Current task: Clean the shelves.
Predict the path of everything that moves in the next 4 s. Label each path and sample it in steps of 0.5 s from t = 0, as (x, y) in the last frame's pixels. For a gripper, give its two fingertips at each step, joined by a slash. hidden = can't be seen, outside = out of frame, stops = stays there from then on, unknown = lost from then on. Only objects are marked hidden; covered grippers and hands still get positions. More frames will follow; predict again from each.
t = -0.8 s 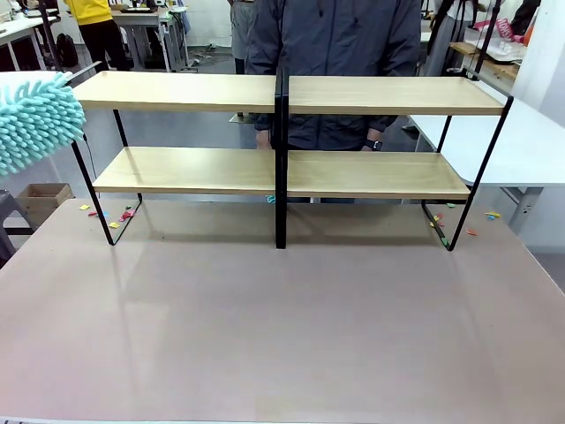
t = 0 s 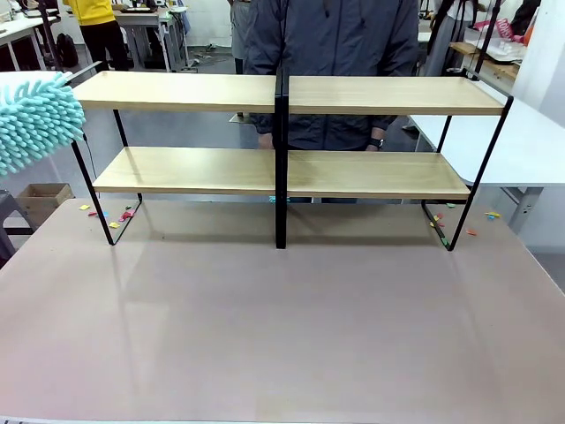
turquoise microfiber duster: (32, 125) (40, 155) (88, 320) (146, 307) (157, 293) (165, 318) (180, 337) stops
left gripper: outside outside outside (55, 322)/(50, 313) (89, 304)/(86, 295) (82, 284)/(82, 277) (64, 244)/(60, 240) outside outside
right gripper: outside outside (504, 168)/(523, 199) (499, 171)/(521, 198) (501, 170)/(524, 196) (501, 170)/(524, 197) (503, 166)/(524, 195) (510, 153)/(524, 186) outside

